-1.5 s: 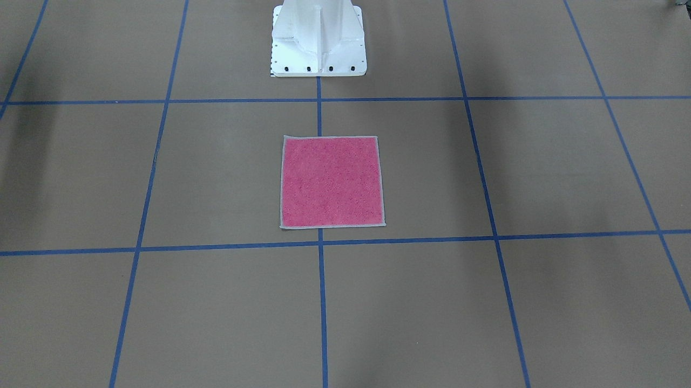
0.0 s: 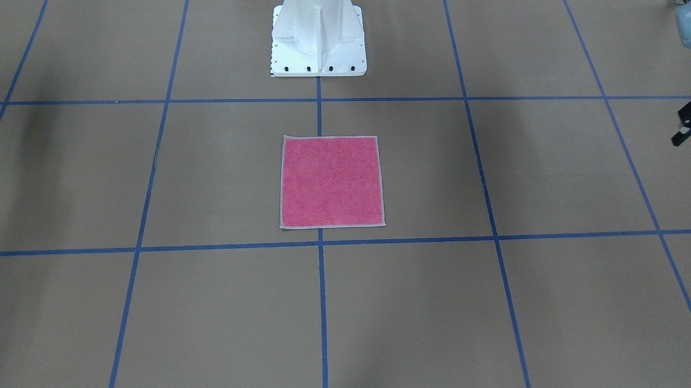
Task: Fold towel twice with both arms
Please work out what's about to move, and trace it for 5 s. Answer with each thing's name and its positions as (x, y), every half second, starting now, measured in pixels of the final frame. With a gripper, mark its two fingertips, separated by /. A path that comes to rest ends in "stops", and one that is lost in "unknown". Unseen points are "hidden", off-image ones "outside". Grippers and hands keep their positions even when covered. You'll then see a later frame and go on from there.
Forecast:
robot's left gripper: outside/(672, 147) (626, 167)/(589, 156) (553, 161)/(522, 154) (474, 155)/(447, 154) (425, 144)/(401, 146) (399, 136)/(380, 141) stops
robot's right gripper: outside (56, 176)/(17, 181) (156, 156)/(125, 155) (215, 145)/(191, 141) (260, 141)/(239, 131) (282, 142)/(264, 130) (288, 145)/(271, 132) (290, 146)/(275, 136) (292, 145)/(280, 137) (291, 142)/(287, 139) (289, 141)/(289, 141)

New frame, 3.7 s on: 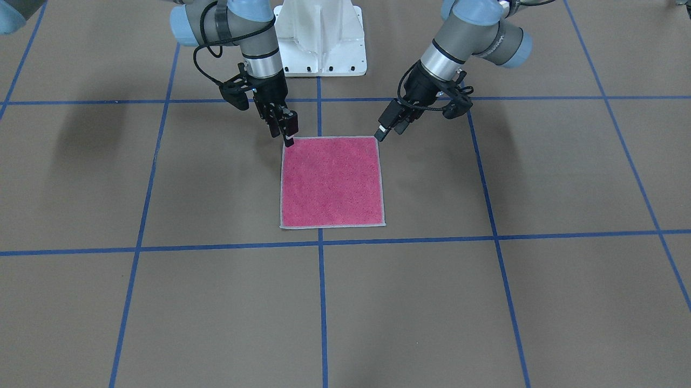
robot's left gripper: (395, 135)/(377, 141) (397, 135)/(378, 141) (397, 136)/(380, 142) (389, 138)/(378, 141) (380, 140)/(370, 143) (376, 143)/(364, 147) (375, 144)/(363, 148) (373, 141)/(360, 145) (371, 139)/(358, 143) (368, 140)/(354, 145) (366, 141)/(352, 145)
robot's right gripper: (290, 146)/(276, 136) (293, 145)/(282, 137) (289, 140)/(289, 140) (289, 142)/(289, 142) (288, 144)/(288, 144) stops

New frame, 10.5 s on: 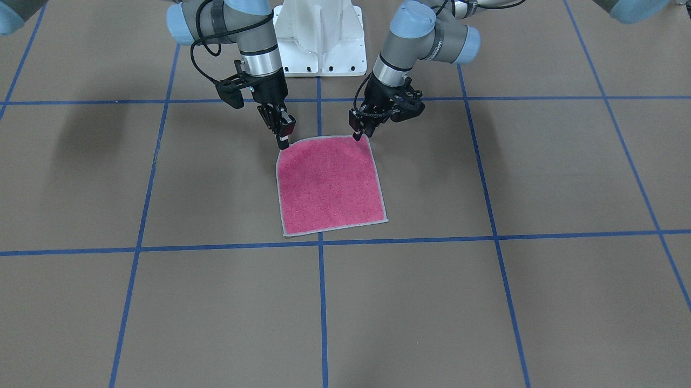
robot's left gripper: (365, 137)/(354, 141) (366, 137)/(354, 141) (367, 138)/(354, 141) (362, 140)/(357, 141) (359, 139)/(358, 140) (355, 133)/(354, 133) (353, 129)/(352, 129) (358, 138)/(358, 138) (358, 150)/(357, 150) (363, 162)/(362, 162) (366, 170)/(365, 170)
robot's right gripper: (284, 148)/(284, 148) (284, 149)/(284, 148) (284, 149)/(284, 149) (284, 149)/(284, 148) (284, 148)/(284, 148) (287, 137)/(287, 137) (288, 125)/(288, 125) (280, 141)/(280, 141) (280, 155)/(280, 155) (277, 165)/(276, 165) (276, 176)/(276, 176)

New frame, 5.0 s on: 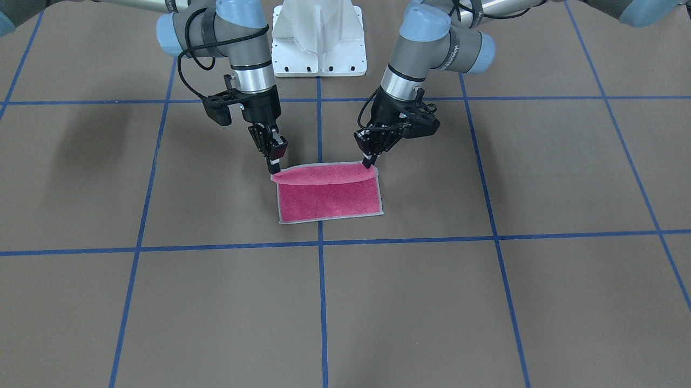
robot's left gripper: (365, 170)/(365, 170) (366, 173)/(365, 173) (366, 180)/(365, 180) (365, 184)/(364, 184) (366, 185)/(365, 185) (375, 192)/(369, 194) (390, 200)/(373, 206) (398, 183)/(367, 189) (403, 170)/(376, 175) (392, 168)/(371, 175) (383, 174)/(365, 183)
robot's right gripper: (276, 176)/(276, 176) (277, 179)/(277, 179) (275, 182)/(274, 182) (281, 188)/(281, 188) (282, 190)/(282, 190) (280, 196)/(277, 193) (289, 198)/(268, 186) (281, 201)/(250, 190) (226, 213)/(187, 207) (163, 221)/(117, 222) (144, 222)/(97, 225)

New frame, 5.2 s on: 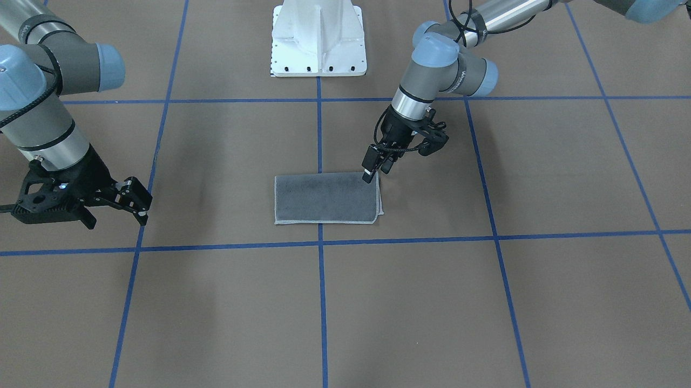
pink and grey towel: (327, 198) (327, 198) (327, 198) (327, 197) (334, 193) (339, 188) (328, 191) (317, 193) (309, 197) (304, 202) (301, 209)
robot's left gripper: (381, 176)/(364, 185) (377, 177)/(363, 183) (377, 177)/(366, 183) (373, 181)/(372, 181) (381, 169)/(381, 169) (381, 165)/(380, 165) (346, 170)/(345, 170) (305, 177)/(305, 177) (291, 178)/(290, 178) (291, 186)/(290, 186) (282, 201)/(282, 201)

